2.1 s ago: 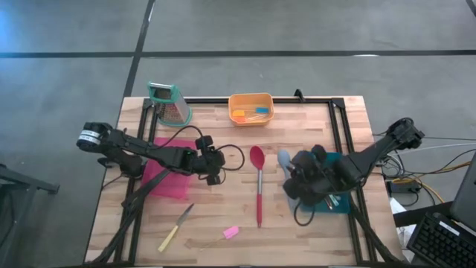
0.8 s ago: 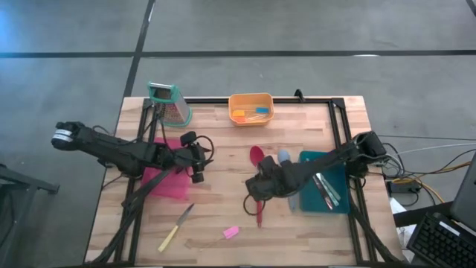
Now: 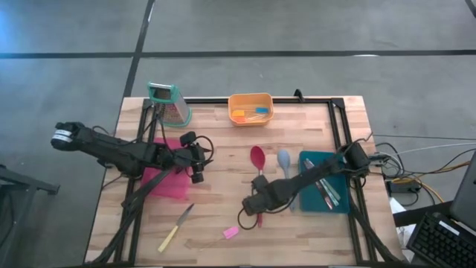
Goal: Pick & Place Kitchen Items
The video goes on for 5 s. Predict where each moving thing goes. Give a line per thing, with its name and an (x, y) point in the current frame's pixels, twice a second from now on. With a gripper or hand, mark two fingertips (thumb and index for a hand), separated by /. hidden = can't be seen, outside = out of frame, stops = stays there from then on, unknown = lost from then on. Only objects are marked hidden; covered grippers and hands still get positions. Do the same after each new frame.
red serving spoon: (259, 183) (259, 182) (260, 173) (261, 164) (263, 156) (265, 155) (263, 156) (263, 158) (260, 159) (260, 162) (257, 170)
robot's left gripper: (211, 150)/(213, 159) (211, 150)/(213, 159) (211, 150)/(213, 159) (208, 149)/(210, 158) (207, 144)/(210, 153) (218, 150)/(219, 161) (244, 159)/(244, 170) (259, 161)/(259, 172) (262, 155)/(261, 166) (266, 159)/(264, 170) (269, 165)/(269, 169)
robot's right gripper: (258, 203)/(266, 198) (261, 198)/(264, 196) (267, 188)/(269, 187) (268, 182)/(270, 181) (268, 172)/(269, 171) (265, 170)/(267, 168) (265, 169)/(267, 168) (265, 172)/(267, 170) (263, 173)/(265, 171) stops

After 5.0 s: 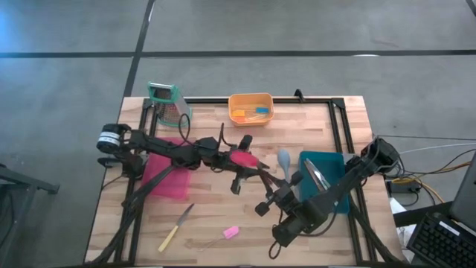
red serving spoon: (257, 170) (253, 173) (242, 173) (227, 171) (211, 170) (199, 165) (189, 158) (176, 156) (154, 171) (140, 183) (147, 182)
passer-by's hand: outside outside outside outside outside outside outside outside outside (410, 40)/(414, 44) (377, 40)/(380, 45)
robot's left gripper: (269, 165)/(269, 169) (266, 166)/(265, 169) (256, 169)/(256, 172) (243, 179)/(242, 182) (232, 184)/(232, 187) (198, 148)/(199, 151) (180, 148)/(181, 150) (175, 160)/(177, 161) (157, 169)/(159, 170) (143, 179)/(145, 180) (151, 180)/(153, 181)
robot's right gripper: (262, 174)/(264, 173) (260, 178)/(261, 176) (248, 193)/(249, 191) (234, 212)/(234, 209) (234, 220)/(233, 218) (267, 226)/(267, 226) (293, 181)/(293, 181) (298, 175)/(298, 174) stops

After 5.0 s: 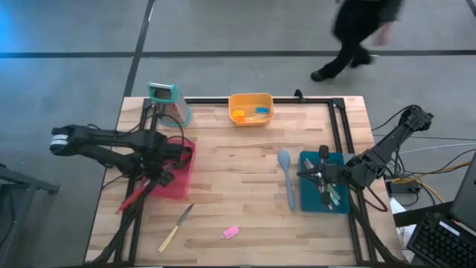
passer-by's hand: (377, 40)/(380, 45) (267, 29)/(270, 34) (225, 35)/(233, 41) (86, 16)/(90, 21) (57, 33)/(67, 35) outside outside outside outside outside outside
robot's left gripper: (151, 180)/(153, 181) (149, 176)/(151, 177) (147, 176)/(152, 181) (150, 168)/(156, 174) (176, 149)/(182, 154) (189, 195)/(192, 203) (169, 228)/(173, 232) (170, 234)/(173, 239) (169, 233)/(174, 239) (168, 234)/(173, 239) (174, 237)/(178, 242)

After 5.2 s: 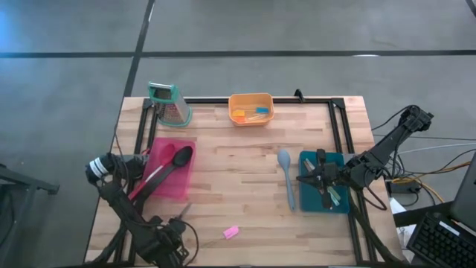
yellow-handled knife: (174, 226) (174, 227) (174, 227) (177, 226) (189, 221) (216, 211) (244, 192) (259, 190) (253, 184) (245, 177) (240, 173)
robot's left gripper: (171, 238)/(175, 242) (167, 234)/(171, 239) (167, 235)/(171, 239) (168, 235)/(170, 238) (178, 232)/(179, 235) (208, 216)/(209, 219) (240, 190)/(240, 193) (253, 184)/(254, 187) (263, 199)/(262, 202) (249, 178)/(248, 182) (238, 171)/(238, 175)
robot's right gripper: (296, 179)/(296, 179) (296, 179)/(296, 179) (296, 179)/(296, 179) (296, 179)/(296, 179) (296, 179)/(296, 179) (296, 179)/(296, 179) (296, 189)/(296, 189) (296, 185)/(296, 185) (296, 189)/(296, 189) (279, 195)/(279, 194) (258, 179)/(259, 173)

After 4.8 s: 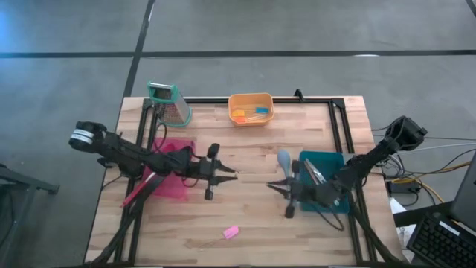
yellow-handled knife: (240, 173) (240, 173) (240, 173) (240, 173) (253, 169) (276, 162) (298, 155) (309, 159) (316, 165) (324, 170) (325, 178)
robot's right gripper: (267, 185)/(267, 184) (250, 182)/(253, 171) (242, 185)/(245, 172) (231, 179)/(234, 171) (233, 176)/(233, 173) (253, 168)/(254, 166) (294, 158)/(295, 156) (310, 163)/(311, 162) (320, 169)/(322, 167) (327, 177)/(328, 175) (328, 184)/(329, 183)

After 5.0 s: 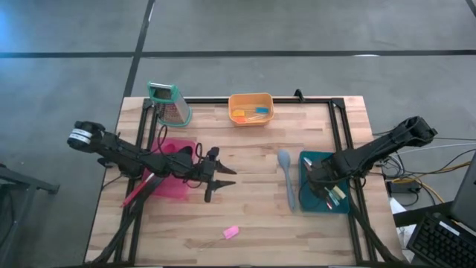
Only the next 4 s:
robot's left gripper: (237, 173)/(236, 182) (237, 173)/(236, 181) (237, 173)/(236, 181) (237, 173)/(236, 182) (237, 173)/(236, 182) (237, 173)/(236, 182) (237, 173)/(236, 182) (235, 185)/(233, 193) (229, 212)/(228, 221)
robot's right gripper: (328, 184)/(329, 183) (324, 188)/(325, 187) (323, 188)/(325, 187) (321, 188)/(325, 185) (316, 190)/(321, 185) (309, 190)/(315, 184) (284, 183)/(287, 177) (274, 181)/(275, 175) (275, 180)/(275, 176)

